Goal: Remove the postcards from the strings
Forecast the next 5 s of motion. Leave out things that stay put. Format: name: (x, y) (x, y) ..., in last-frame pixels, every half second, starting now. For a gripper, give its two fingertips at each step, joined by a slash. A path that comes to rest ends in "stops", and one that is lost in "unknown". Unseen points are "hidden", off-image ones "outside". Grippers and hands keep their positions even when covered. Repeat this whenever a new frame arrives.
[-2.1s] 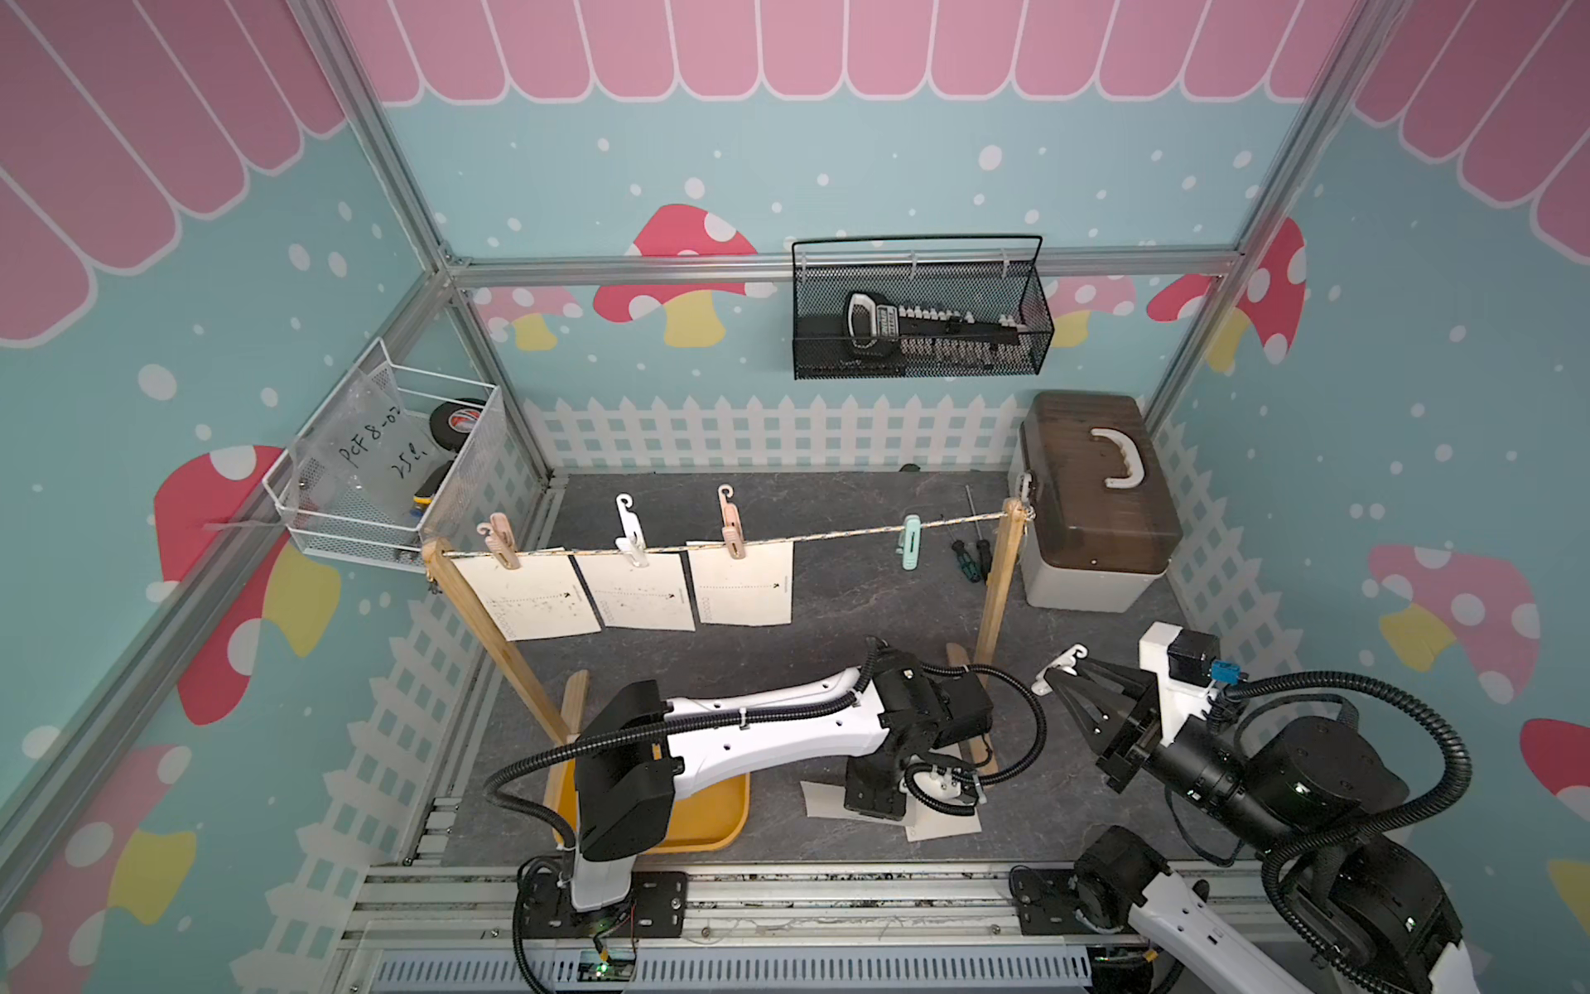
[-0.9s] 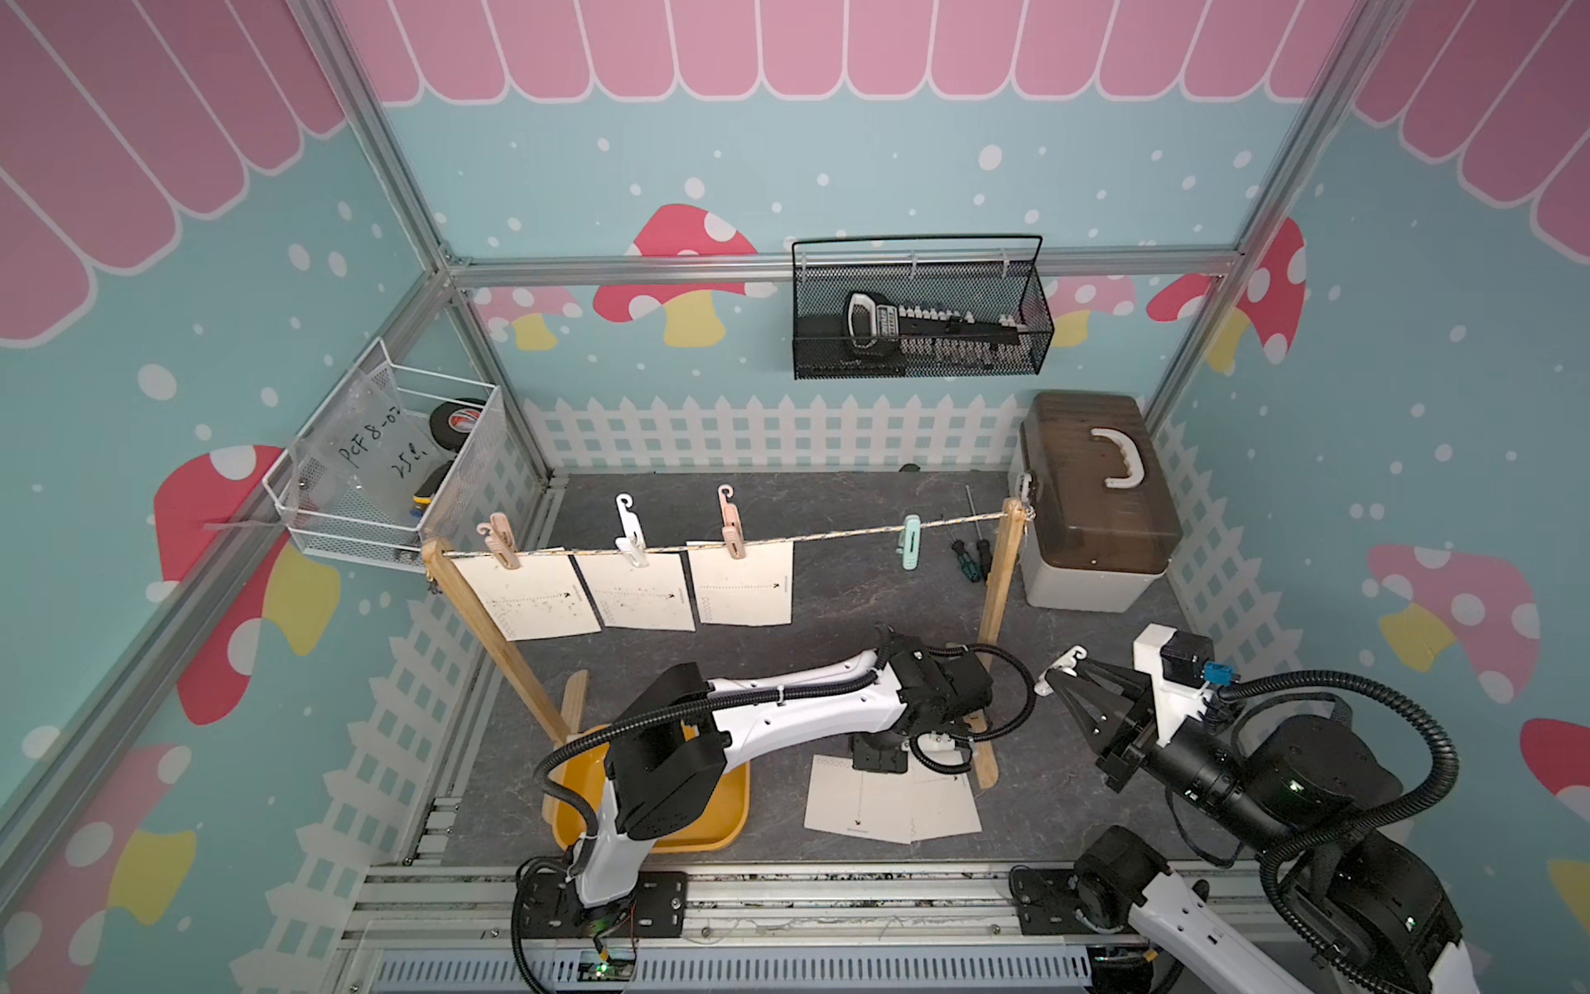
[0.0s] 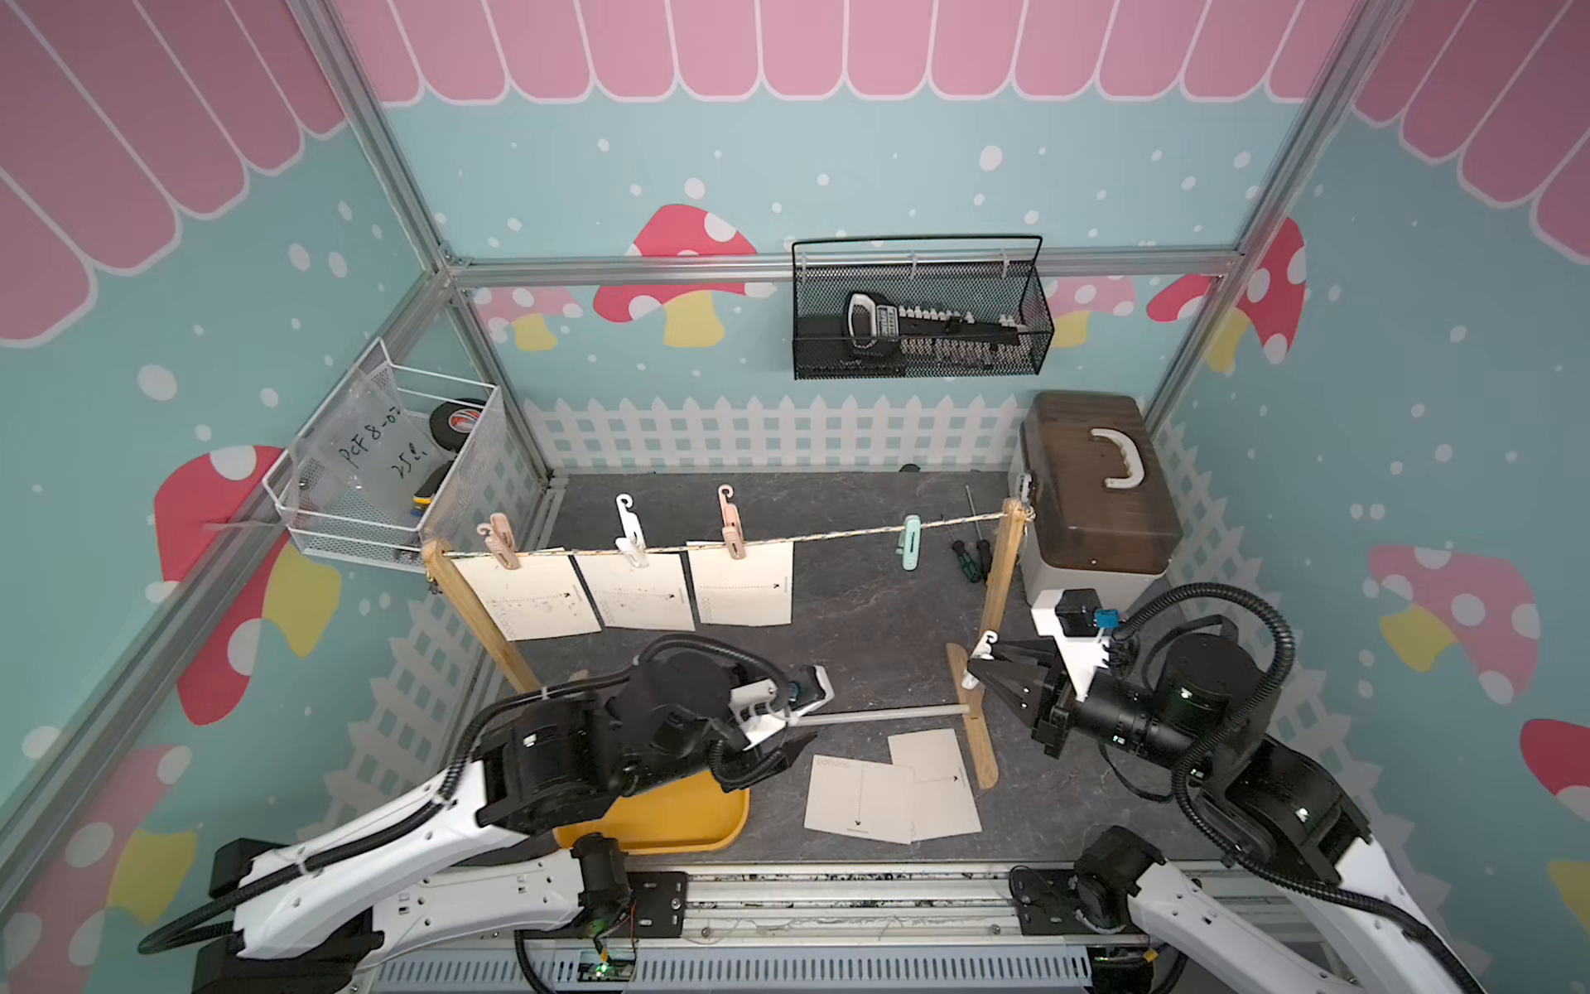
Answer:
white clothespin: (979, 659) (840, 693) (802, 731) (764, 769) (725, 808) stops
cream postcard: (743, 581) (743, 581) (743, 581) (743, 581) (743, 581) (743, 581) (742, 576) (741, 567) (729, 536) (723, 521) (723, 523)
pink clothespin: (730, 522) (730, 522) (730, 522) (730, 522) (730, 522) (730, 522) (730, 516) (728, 507) (717, 477) (711, 461) (711, 462)
mint green clothespin: (909, 542) (909, 542) (909, 542) (909, 542) (909, 542) (909, 542) (907, 533) (903, 519) (880, 474) (869, 451) hidden
wooden rack with string: (733, 641) (733, 641) (733, 641) (733, 641) (733, 641) (733, 641) (730, 636) (727, 629) (710, 601) (701, 586) (701, 586)
robot's left gripper: (790, 679)/(811, 735) (705, 664)/(745, 732) (670, 665)/(713, 731) (675, 662)/(721, 732) (691, 657)/(739, 729) (759, 666)/(798, 742) (807, 680)/(840, 757) (813, 680)/(845, 758) (804, 672)/(840, 746) (755, 603)/(807, 654) (715, 545)/(774, 596)
robot's right gripper: (966, 657)/(971, 649) (826, 695)/(830, 686) (716, 757)/(720, 748) (688, 753)/(698, 735) (706, 753)/(721, 726) (832, 736)/(854, 715) (860, 738)/(884, 730) (856, 717)/(879, 712) (829, 671)/(851, 666) (832, 646)/(852, 636) (830, 631)/(839, 600)

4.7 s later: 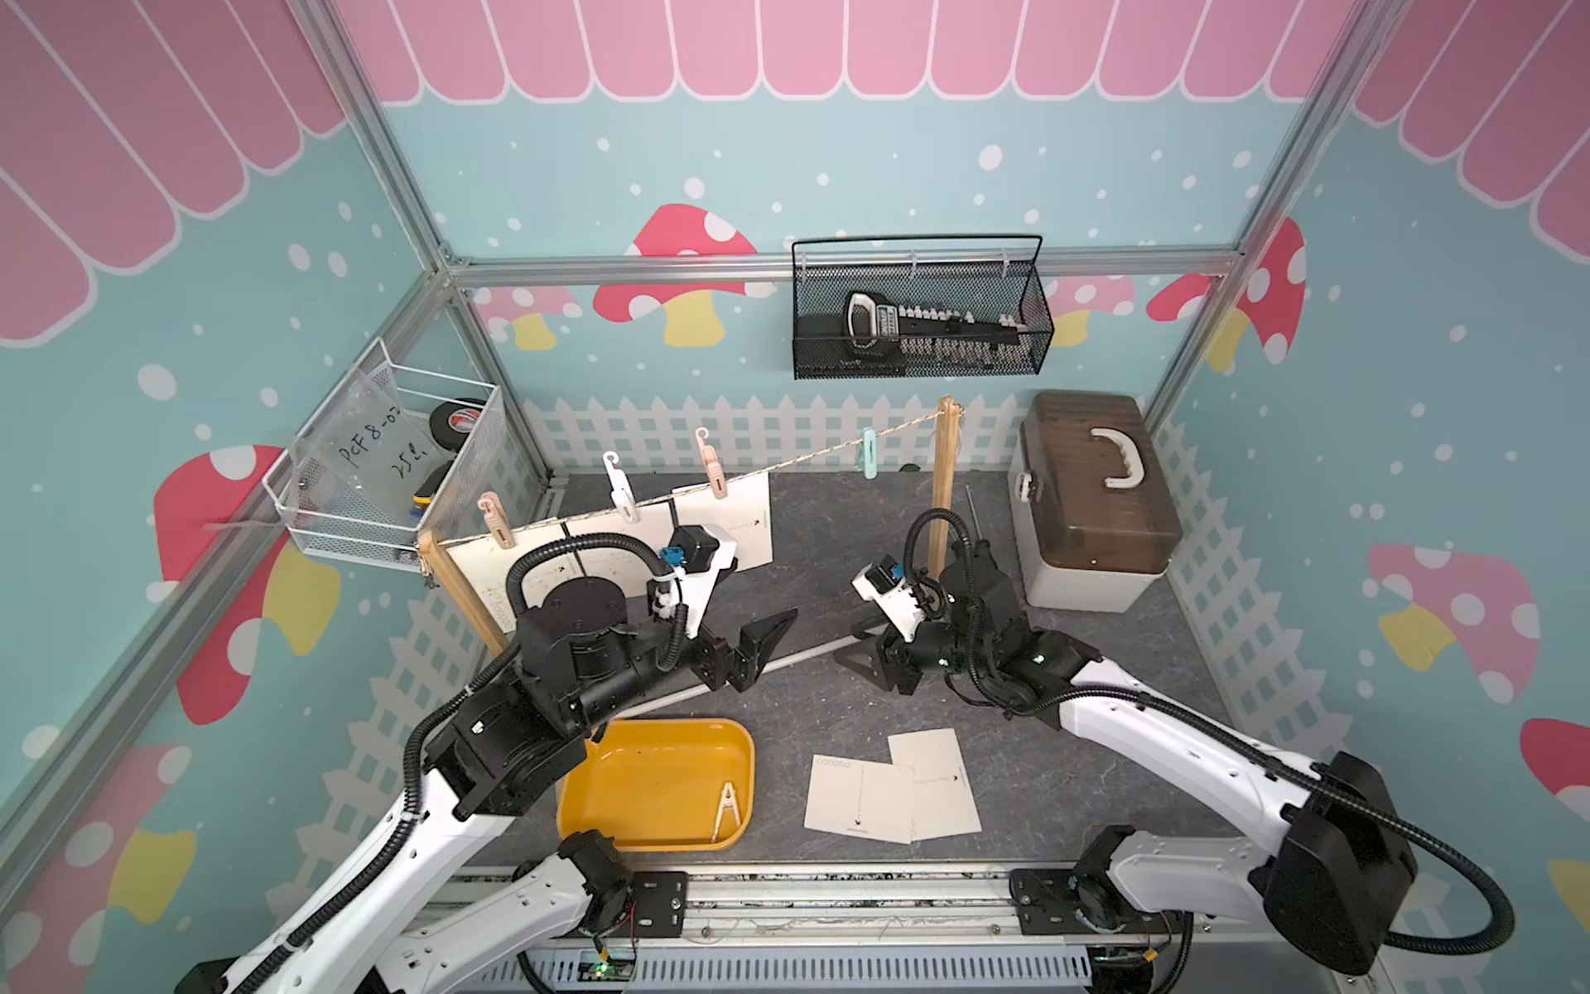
robot's left gripper: (737, 563)/(794, 612) (704, 538)/(765, 588) (677, 529)/(741, 564) (669, 530)/(730, 557) (684, 534)/(734, 559) (692, 538)/(724, 555) (699, 539)/(717, 549) stops
robot's right gripper: (832, 653)/(846, 635) (835, 557)/(845, 518) (735, 477)/(743, 433) (727, 489)/(730, 437) (711, 501)/(710, 453) (705, 494)/(704, 447) (704, 489)/(705, 444) (709, 483)/(709, 437) (714, 476)/(715, 432) (697, 493)/(692, 450) (691, 486)/(689, 465)

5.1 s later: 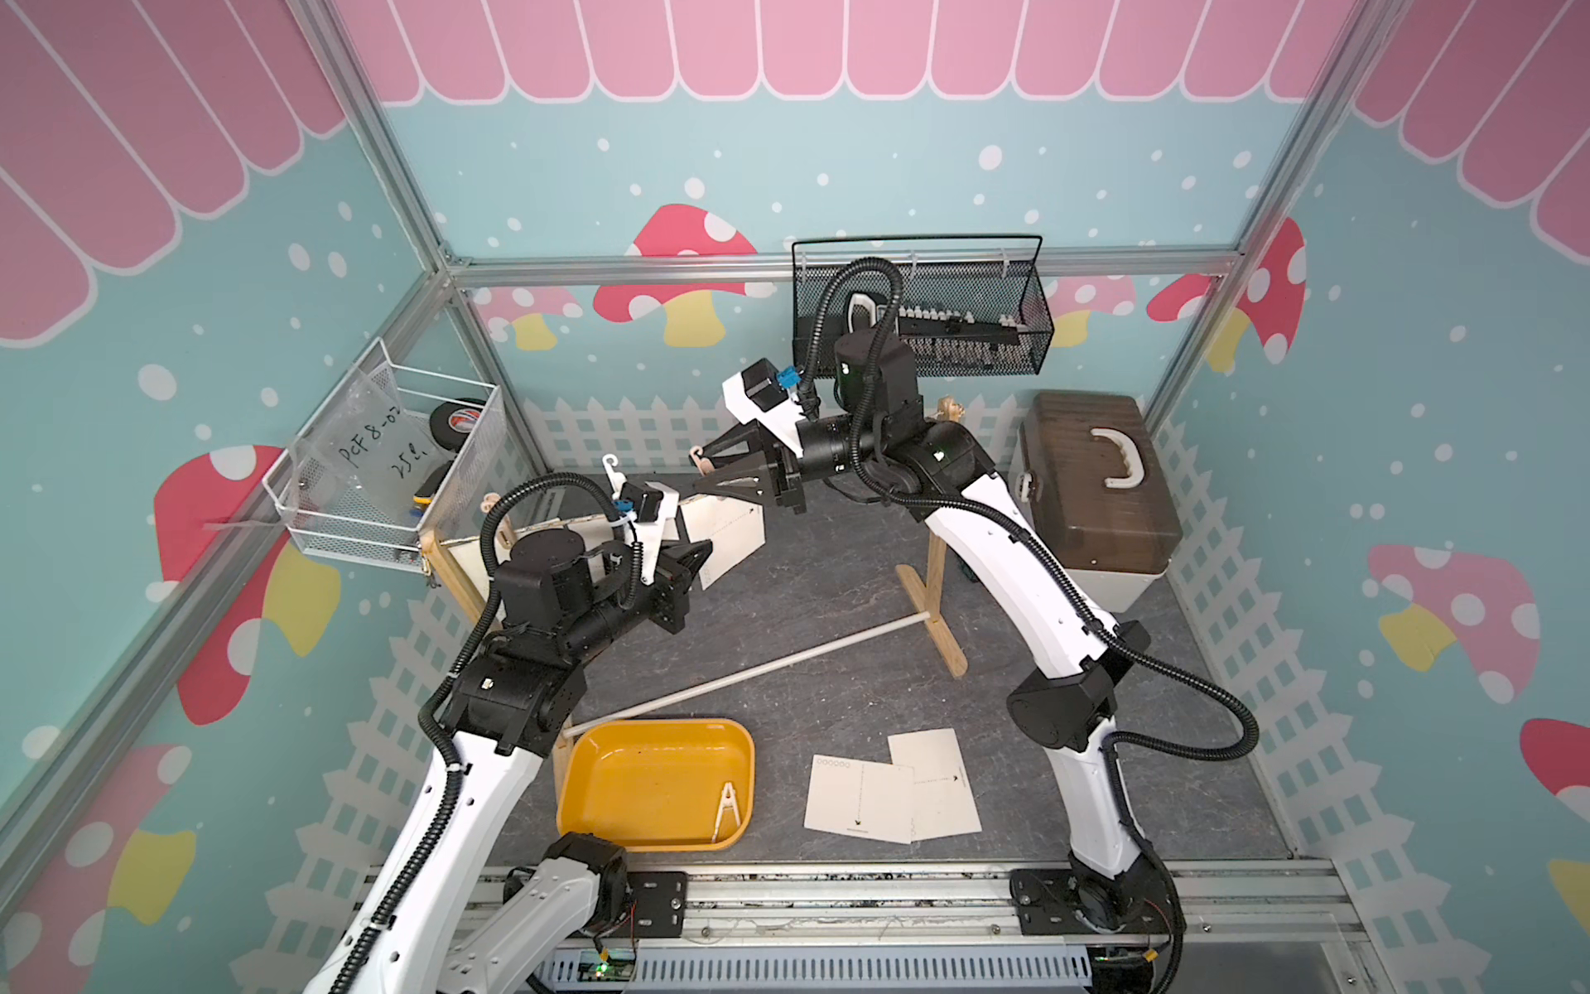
cream postcard: (713, 534) (713, 537) (713, 541) (715, 544) (716, 544) (719, 544) (722, 546) (730, 555) (746, 576) (768, 603) (762, 624)
pink clothespin: (705, 465) (698, 465) (695, 465) (698, 465) (698, 470) (696, 473) (697, 475) (691, 476) (698, 475) (714, 491) (717, 501)
robot's left gripper: (708, 545)/(709, 545) (715, 549)/(716, 550) (715, 551)/(717, 551) (715, 551)/(717, 551) (717, 550)/(718, 551) (719, 551)/(720, 552) (721, 554)/(722, 555) (725, 566)/(726, 567) (737, 593)/(738, 594) (754, 627)/(755, 628) (747, 646)/(748, 647)
robot's right gripper: (691, 484)/(689, 467) (687, 475)/(686, 464) (688, 486)/(686, 455) (692, 500)/(687, 463) (694, 499)/(690, 474) (694, 496)/(691, 479) (693, 495)/(691, 482) (693, 491)/(692, 480) (694, 494)/(691, 466) (736, 467)/(737, 428) (786, 513)/(795, 483)

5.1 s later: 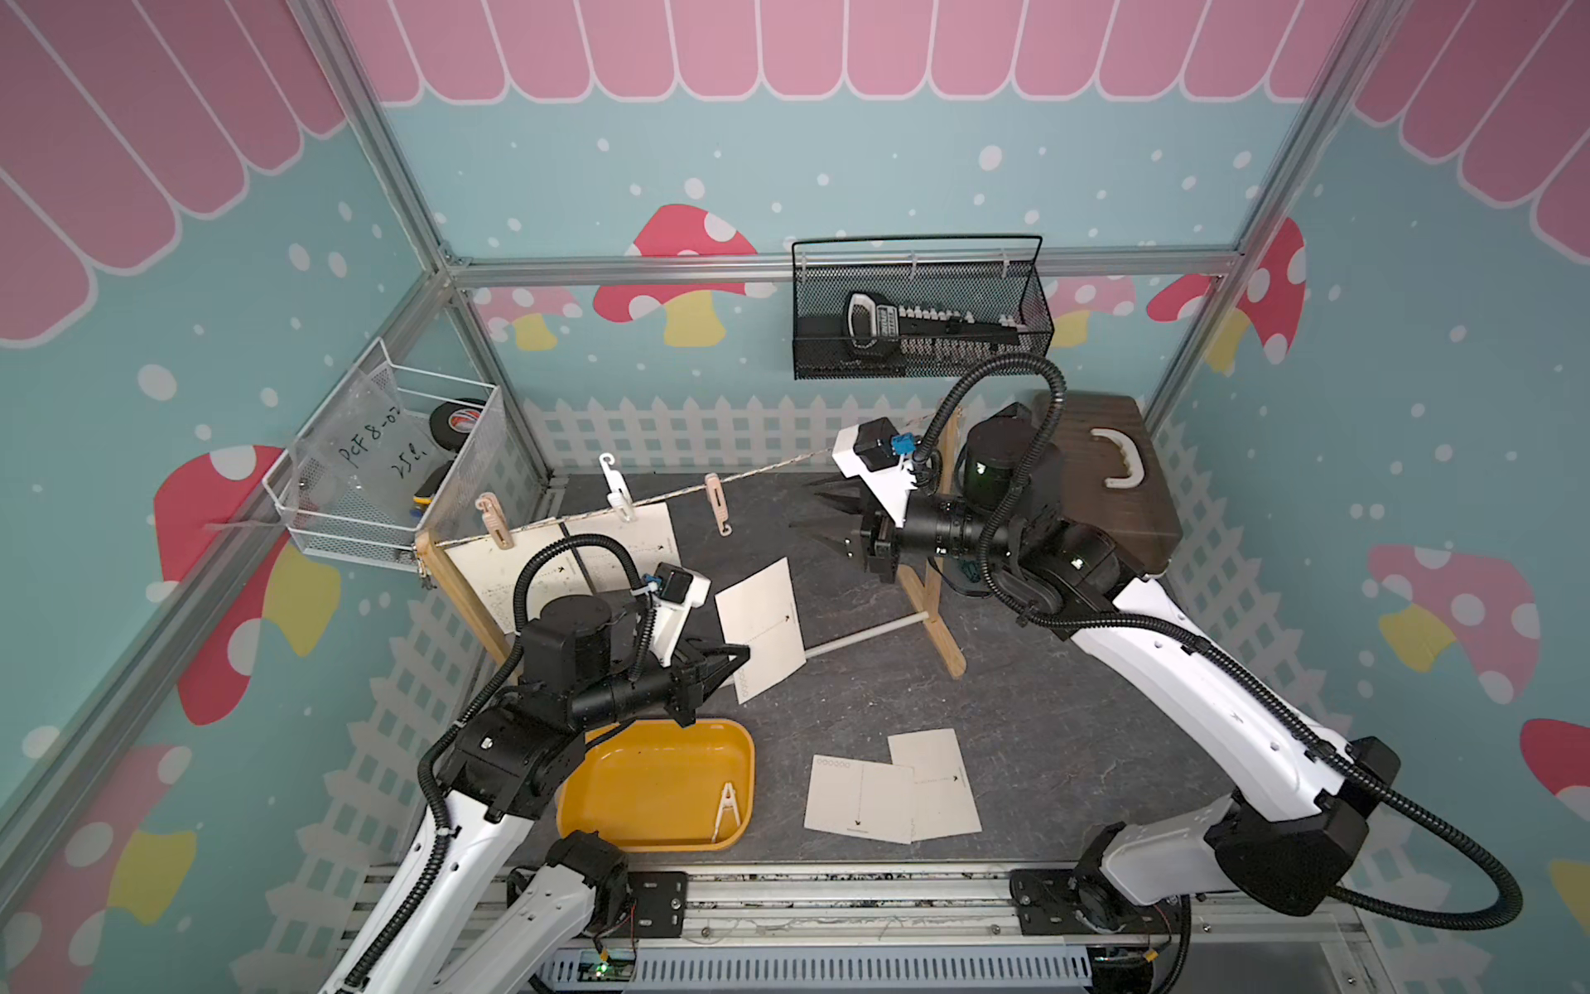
cream postcard: (760, 629) (808, 703) (856, 751) (888, 757) (892, 747) (886, 744) (877, 746) (869, 750) stops
robot's left gripper: (746, 653)/(747, 653) (774, 700)/(775, 701) (844, 766)/(845, 767) (887, 758)/(888, 759) (881, 748)/(883, 748) (877, 746)/(878, 747) (858, 735)/(871, 739) (842, 732)/(859, 739) (832, 710)/(859, 737) (820, 679)/(848, 733) (824, 668)/(853, 724)
robot's right gripper: (789, 522)/(798, 495) (813, 536)/(826, 507) (905, 541)/(925, 510) (920, 546)/(942, 516) (918, 546)/(942, 517) (918, 546)/(941, 516) (915, 543)/(939, 515) (898, 534)/(922, 509) (904, 500)/(932, 473) (858, 478)/(891, 441) (836, 456)/(869, 426)

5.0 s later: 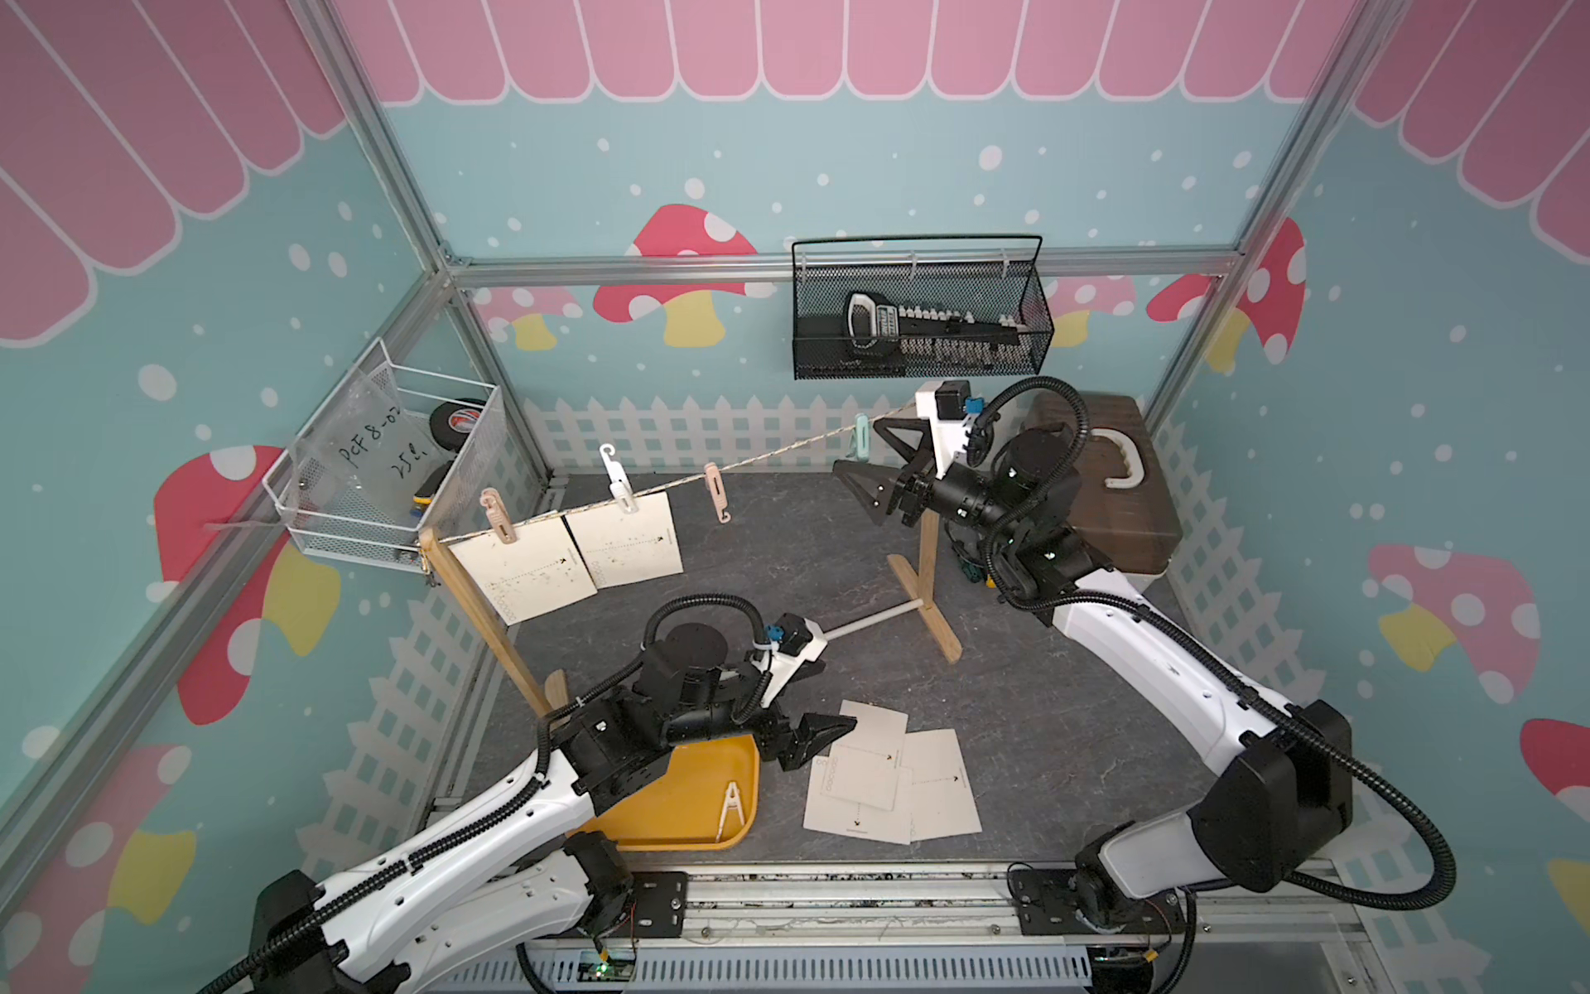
mint green clothespin: (862, 440) (862, 440) (862, 440) (862, 440) (862, 440) (862, 439) (862, 437) (862, 437) (855, 442) (838, 460) (820, 491)
robot's left gripper: (824, 668)/(853, 724) (821, 664)/(851, 719) (817, 661)/(847, 718) (816, 661)/(845, 718) (816, 661)/(846, 718) (818, 662)/(848, 719) (821, 665)/(851, 721) (822, 667)/(853, 722) (822, 667)/(852, 722) (816, 661)/(846, 718) (785, 636)/(823, 696)
robot's right gripper: (836, 456)/(869, 426) (884, 442)/(896, 453) (872, 441)/(860, 460) (867, 448)/(852, 461) (862, 429)/(843, 437) (857, 433)/(841, 437) (858, 441)/(850, 443) (858, 441)/(854, 441) (853, 444)/(850, 444) (827, 459)/(826, 459) (813, 482)/(813, 481)

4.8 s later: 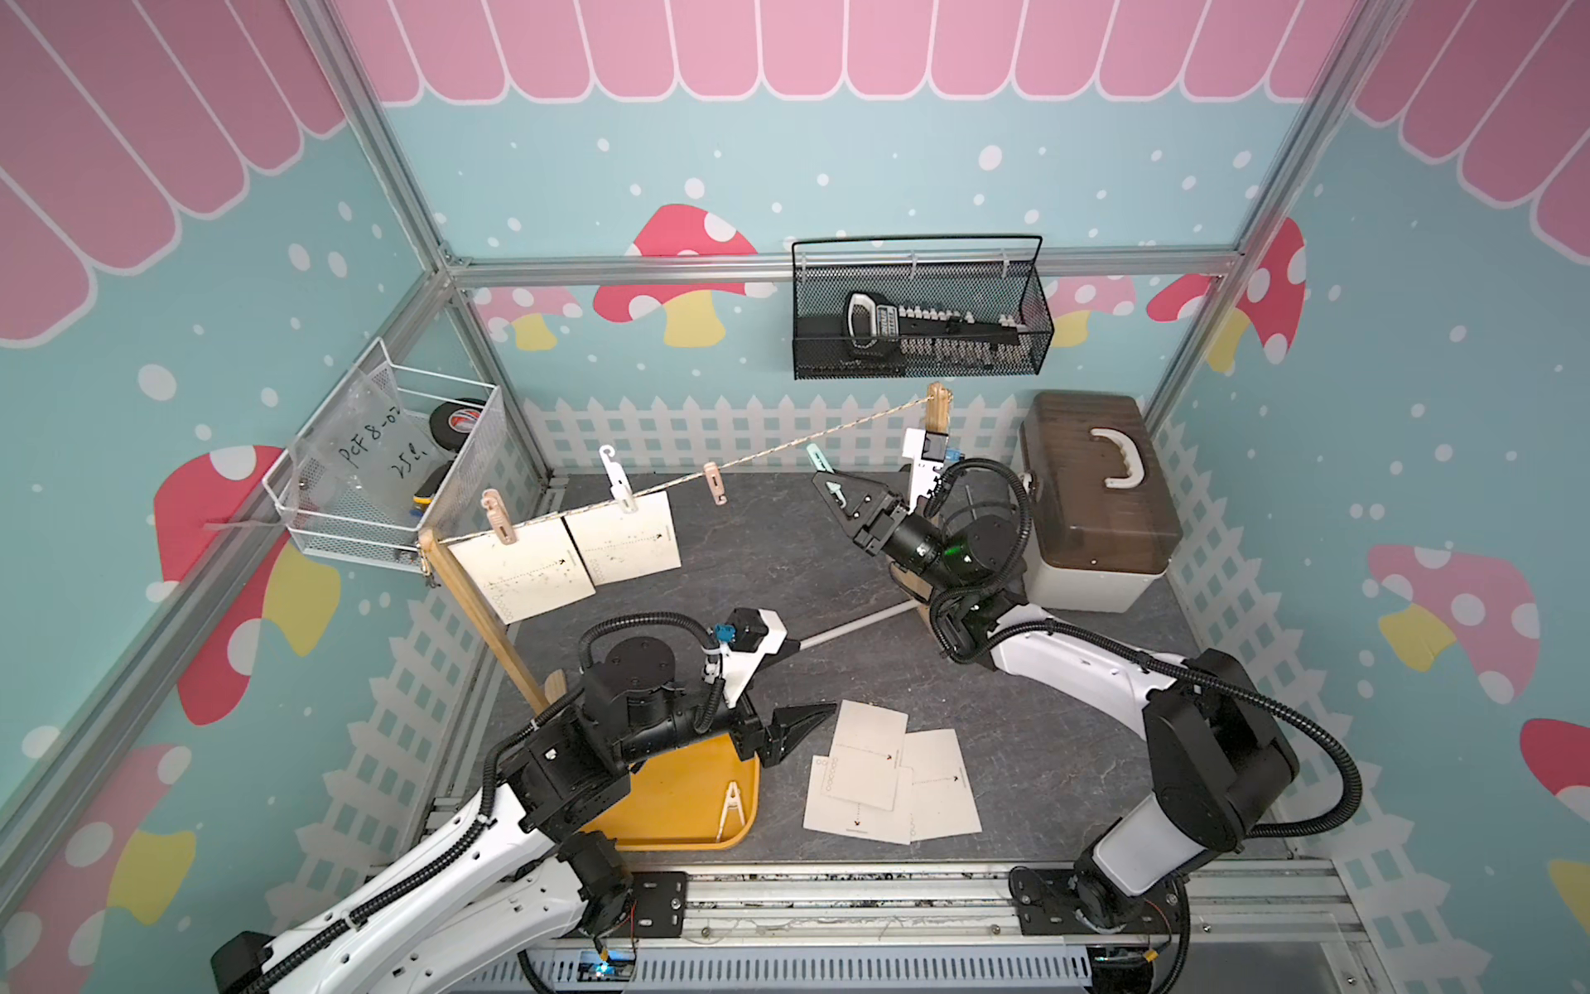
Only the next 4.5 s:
mint green clothespin: (827, 475) (810, 514) (749, 652) (695, 747) (687, 791) (678, 810) stops
robot's left gripper: (799, 647)/(833, 706) (731, 627)/(782, 681) (604, 650)/(661, 698) (554, 669)/(615, 712) (585, 658)/(645, 704) (695, 630)/(755, 676) (731, 630)/(778, 674) (699, 655)/(747, 703) stops
robot's right gripper: (816, 473)/(816, 473) (800, 522)/(802, 518) (745, 666)/(748, 659) (689, 751)/(693, 741) (667, 744)/(682, 717) (755, 604)/(774, 579) (771, 557)/(780, 506) (739, 529)/(743, 485) (711, 508)/(712, 459) (688, 520)/(688, 489)

